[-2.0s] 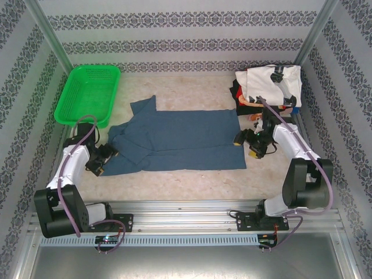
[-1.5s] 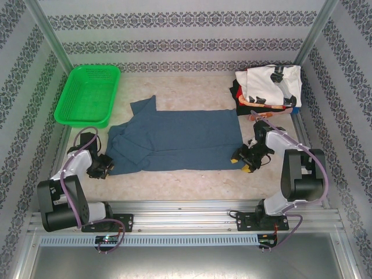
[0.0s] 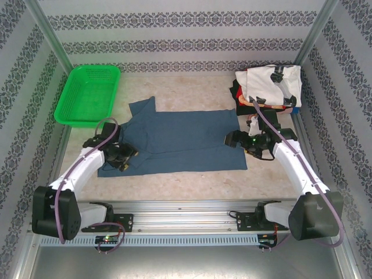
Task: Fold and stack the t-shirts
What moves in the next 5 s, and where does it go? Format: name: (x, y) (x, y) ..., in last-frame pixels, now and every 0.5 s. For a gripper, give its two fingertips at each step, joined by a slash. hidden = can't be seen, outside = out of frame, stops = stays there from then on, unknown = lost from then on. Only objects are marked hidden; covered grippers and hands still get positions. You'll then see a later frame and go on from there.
robot's left gripper: (128, 164)/(136, 155) (136, 168)/(139, 161) (137, 162)/(138, 161) (140, 144)/(140, 144) (143, 138)/(143, 137) (148, 135)/(148, 135) (152, 132)/(152, 132) (154, 132)/(154, 132) (150, 130)/(163, 126) (122, 145)/(133, 136) (118, 156)/(123, 150)
robot's right gripper: (227, 143)/(244, 151) (219, 138)/(235, 143) (218, 137)/(234, 143) (218, 137)/(234, 142) (217, 137)/(234, 143) (217, 137)/(232, 143) (216, 137)/(232, 143) (215, 136)/(231, 143) (213, 137)/(228, 143) (210, 140)/(226, 146) (222, 147)/(231, 151)

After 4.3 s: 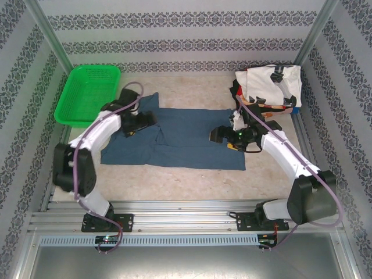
blue t-shirt: (174, 137) (176, 142) (178, 146) (180, 151) stops
robot's left gripper: (136, 131)/(153, 123) (120, 151)/(125, 145) (117, 157)/(124, 149) (114, 174)/(121, 164) (123, 119)/(136, 109) (139, 113)/(148, 107) (136, 106)/(144, 102) (137, 109)/(142, 106) (140, 106)/(140, 105) (134, 85)/(134, 85) (134, 85)/(134, 85)
robot's right gripper: (211, 140)/(227, 146) (216, 143)/(226, 147) (229, 154)/(240, 157) (235, 163)/(246, 166) (233, 145)/(249, 150) (229, 123)/(247, 127) (231, 122)/(249, 127) (231, 122)/(249, 128) (237, 123)/(254, 130) (239, 119)/(252, 123) (243, 119)/(251, 122)

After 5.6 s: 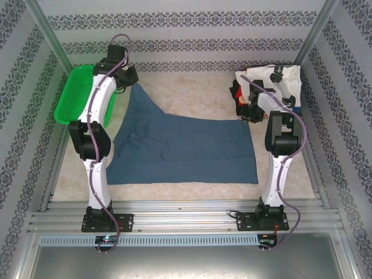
blue t-shirt: (178, 148) (178, 148) (178, 149) (178, 149) (178, 149) (178, 149) (178, 148) (180, 151) (179, 155) stops
robot's left gripper: (132, 81)/(132, 81) (132, 81)/(132, 81) (133, 86)/(133, 86) (131, 88)/(132, 88) (128, 92)/(128, 92) (124, 90)/(124, 90) (126, 92)/(126, 92) (115, 112)/(115, 112) (115, 125)/(116, 125) (113, 133)/(113, 133) (113, 143)/(113, 143)
robot's right gripper: (247, 120)/(250, 121) (247, 119)/(247, 119) (243, 117)/(248, 119) (242, 120)/(248, 122) (245, 121)/(245, 121) (246, 118)/(247, 118) (247, 117)/(248, 117) (248, 124)/(248, 124) (249, 134)/(249, 134) (249, 138)/(250, 138) (249, 142)/(250, 142)

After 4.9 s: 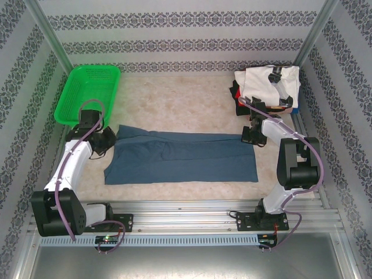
robot's left gripper: (113, 142)/(113, 142) (112, 148)/(113, 148) (114, 154)/(114, 154) (116, 161)/(116, 161) (118, 167)/(118, 167) (119, 167)/(119, 167) (120, 169)/(120, 169) (114, 174)/(122, 166) (134, 152)/(143, 147) (139, 148)/(146, 146) (145, 149)/(147, 149)
robot's right gripper: (249, 141)/(250, 141) (250, 142)/(251, 142) (250, 142)/(251, 142) (250, 143)/(251, 143) (250, 145)/(250, 145) (250, 146)/(250, 146) (250, 146)/(250, 146) (245, 144)/(257, 148) (232, 124)/(250, 128) (219, 133)/(235, 135) (219, 131)/(236, 134)

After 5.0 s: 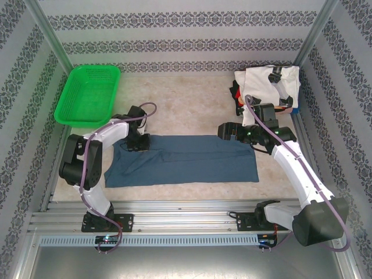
blue t-shirt: (180, 160) (180, 160) (181, 160) (184, 151) (185, 141) (181, 137) (177, 138) stops
robot's left gripper: (145, 150)/(147, 149) (150, 168)/(155, 169) (135, 156)/(149, 152) (138, 147)/(143, 145) (163, 103)/(167, 101) (170, 94)/(173, 91) (167, 91)/(174, 84) (163, 76)/(174, 68) (153, 179)/(165, 174) (148, 191)/(157, 186) (149, 192)/(156, 189)
robot's right gripper: (219, 132)/(236, 134) (220, 130)/(238, 134) (219, 137)/(236, 141) (219, 147)/(227, 149) (201, 155)/(209, 159) (180, 160)/(187, 167) (184, 159)/(193, 169) (211, 166)/(225, 174) (204, 182)/(216, 187) (198, 188)/(210, 191) (199, 189)/(210, 191)

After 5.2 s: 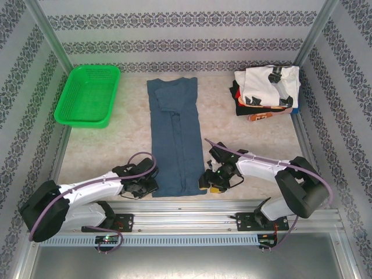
blue t-shirt: (177, 137) (177, 137) (176, 135) (176, 134) (176, 134) (175, 128) (175, 122) (175, 117) stops
robot's left gripper: (149, 192)/(155, 189) (150, 192)/(154, 190) (164, 187)/(164, 187) (165, 183)/(165, 183) (156, 180)/(156, 180) (152, 159)/(152, 158) (153, 143)/(153, 143) (151, 133)/(151, 133) (153, 125)/(153, 125) (154, 122)/(154, 122) (155, 122)/(155, 122)
robot's right gripper: (200, 189)/(210, 191) (204, 190)/(209, 191) (195, 185)/(196, 185) (200, 185)/(201, 185) (200, 172)/(201, 172) (198, 153)/(198, 153) (198, 134)/(198, 134) (196, 123)/(197, 123) (198, 114)/(198, 114) stops

